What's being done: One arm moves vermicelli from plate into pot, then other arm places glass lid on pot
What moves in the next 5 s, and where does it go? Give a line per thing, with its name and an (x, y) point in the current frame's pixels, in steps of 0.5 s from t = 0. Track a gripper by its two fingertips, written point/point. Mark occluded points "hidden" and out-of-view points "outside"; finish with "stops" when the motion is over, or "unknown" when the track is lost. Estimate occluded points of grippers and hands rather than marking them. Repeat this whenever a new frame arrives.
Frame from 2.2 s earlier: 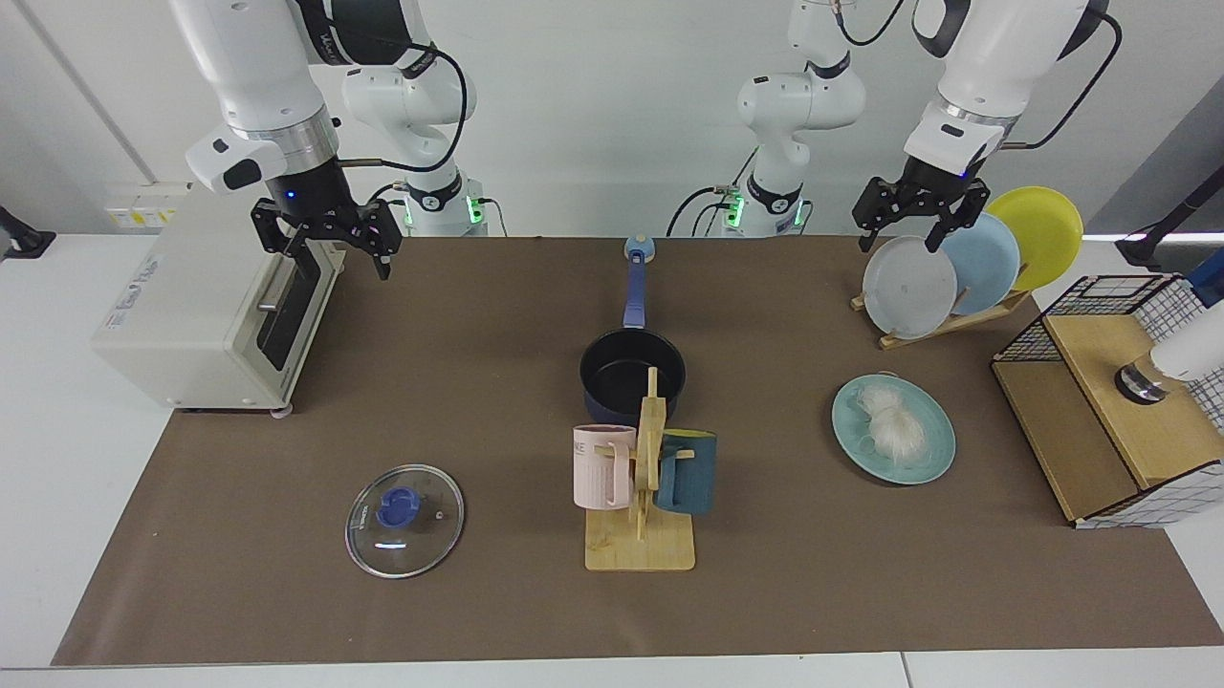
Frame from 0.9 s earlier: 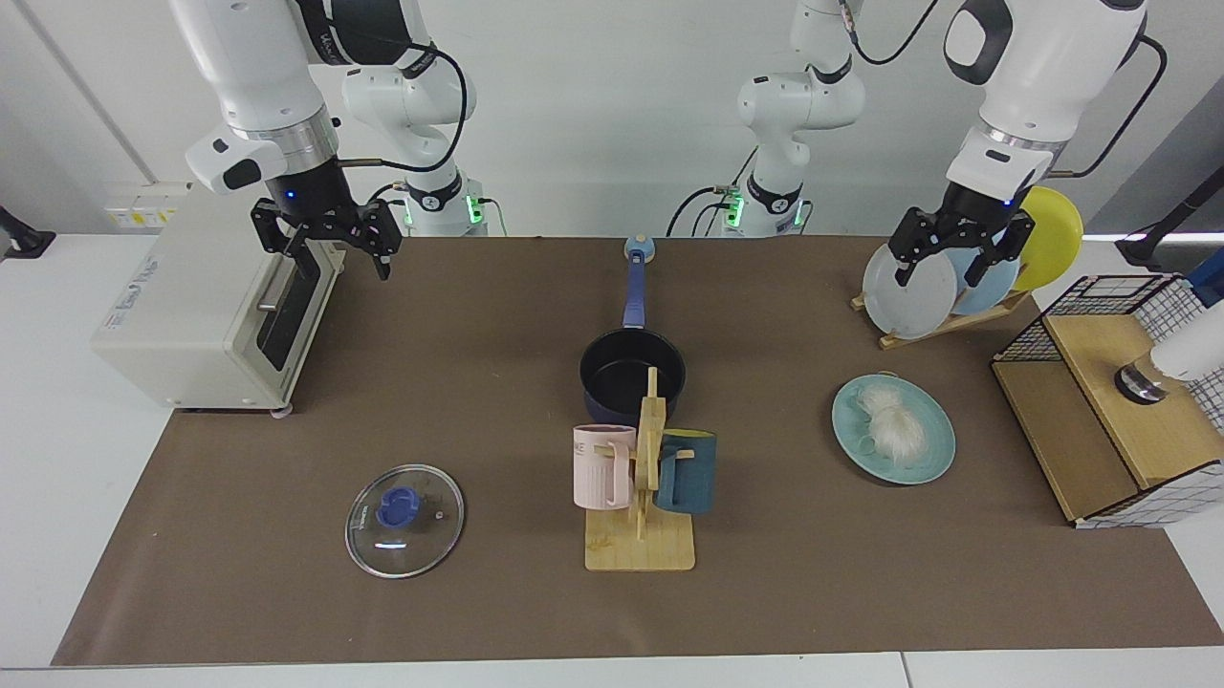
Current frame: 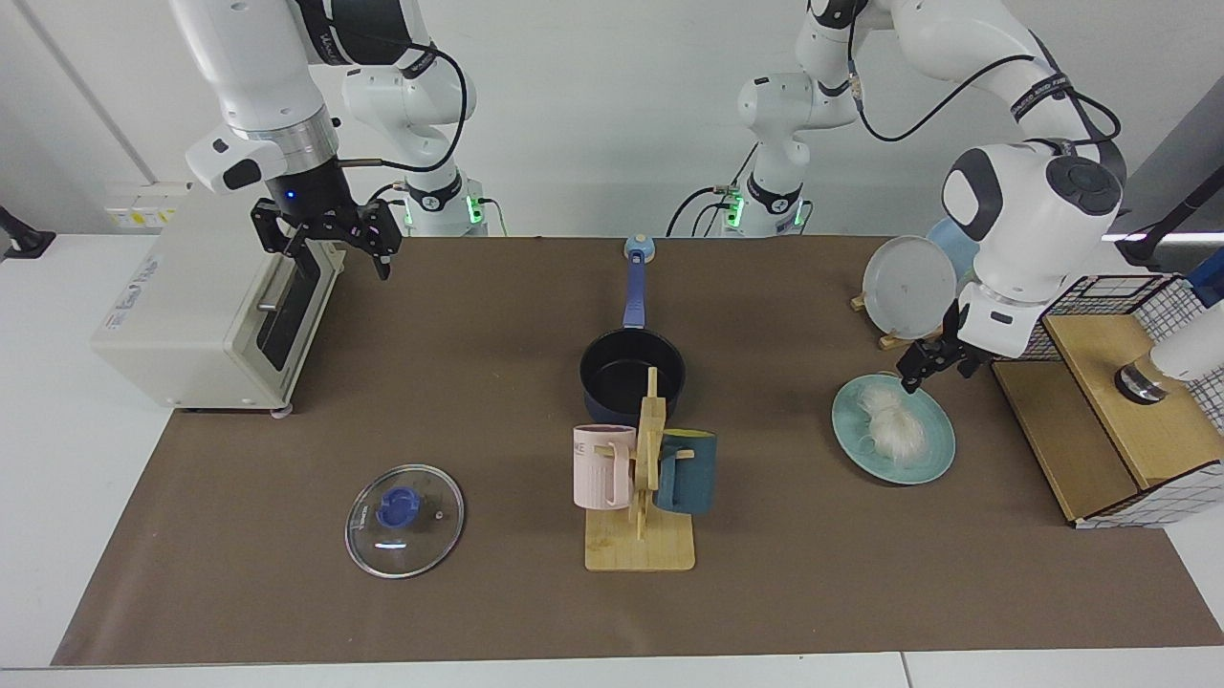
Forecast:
white vermicelli bundle: (893, 426) (893, 426) (893, 426) (894, 426) (911, 389) (832, 317) (722, 317) (653, 351) (635, 372) (629, 380) (626, 380)
left gripper: (281, 266)/(384, 277) (281, 266)/(384, 277) (281, 266)/(384, 277) (281, 266)/(384, 277) (281, 266)/(384, 277) (281, 266)/(384, 277) (275, 273)/(377, 285) (277, 324)/(371, 335) (308, 441)/(385, 443) (343, 493)/(416, 494) (364, 516)/(432, 516)
right gripper: (906, 390)/(937, 378) (877, 431)/(899, 417) (866, 434)/(891, 419) (873, 433)/(890, 420) (889, 388)/(907, 377) (810, 304)/(838, 297) (704, 300)/(735, 295) (637, 338)/(668, 334) (617, 362)/(650, 356) (609, 369)/(645, 364) (607, 360)/(657, 361)

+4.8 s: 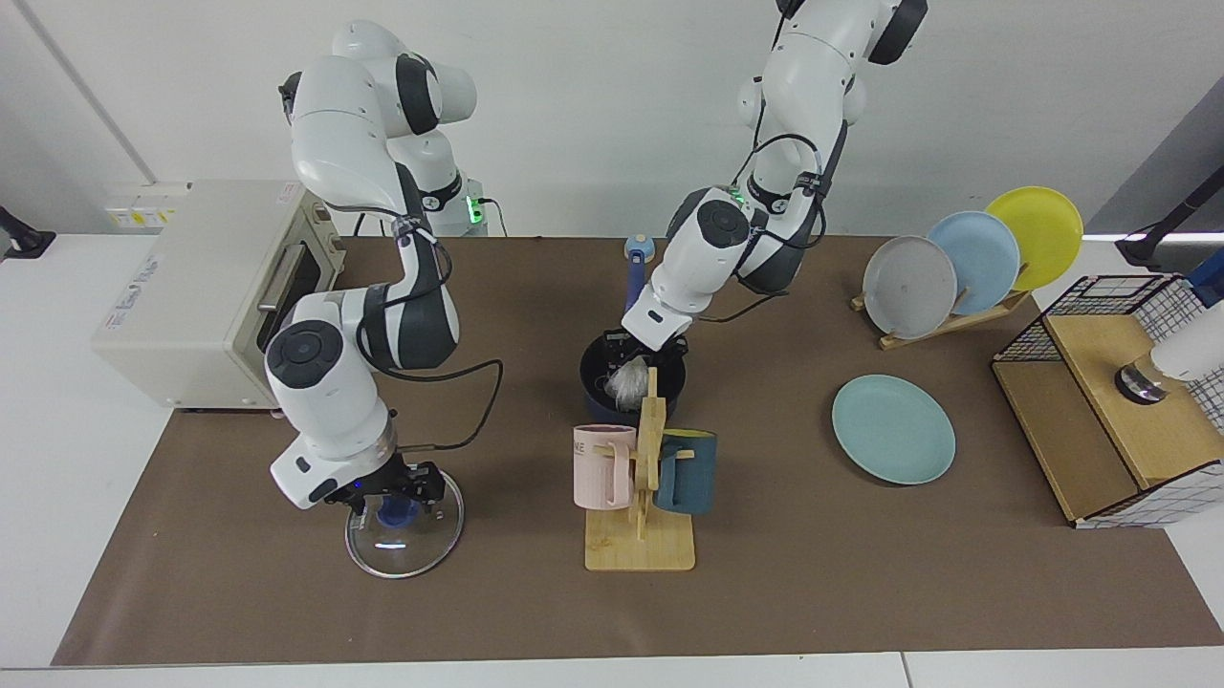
glass lid with blue knob: (404, 520) (404, 520) (404, 520) (403, 517) (418, 485) (498, 400) (580, 346) (624, 356) (631, 365) stops
left gripper: (360, 512)/(430, 514) (369, 520)/(434, 518) (375, 519)/(424, 518) (382, 515)/(414, 515) (396, 482)/(429, 482) (479, 394)/(511, 394) (561, 335)/(594, 335) (610, 346)/(643, 346) (616, 356)/(649, 356) (614, 360)/(658, 361) (599, 352)/(662, 355)
right gripper: (608, 369)/(646, 365) (611, 350)/(672, 355) (741, 296)/(807, 298) (849, 253)/(916, 262) (891, 255)/(960, 263) (901, 258)/(971, 262) stops

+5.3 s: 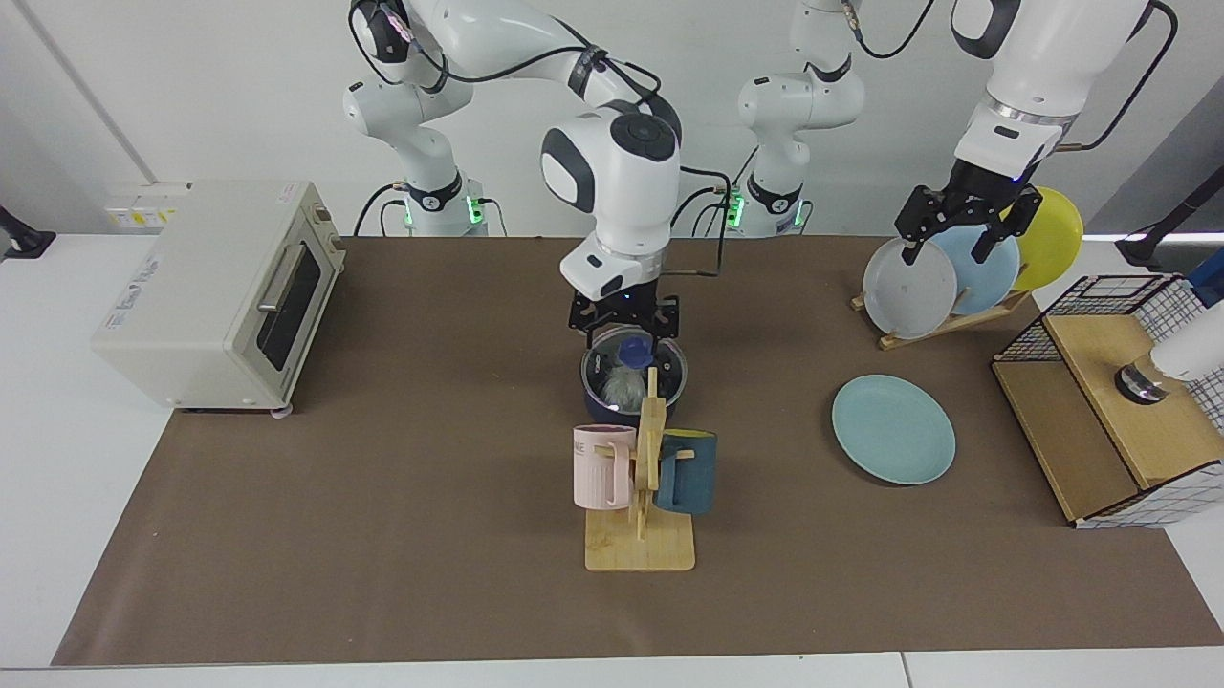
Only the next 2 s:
left gripper: (585, 344)/(662, 348) (423, 266)/(502, 273) (319, 236)/(409, 247) (291, 244)/(386, 255) (291, 248)/(388, 262)

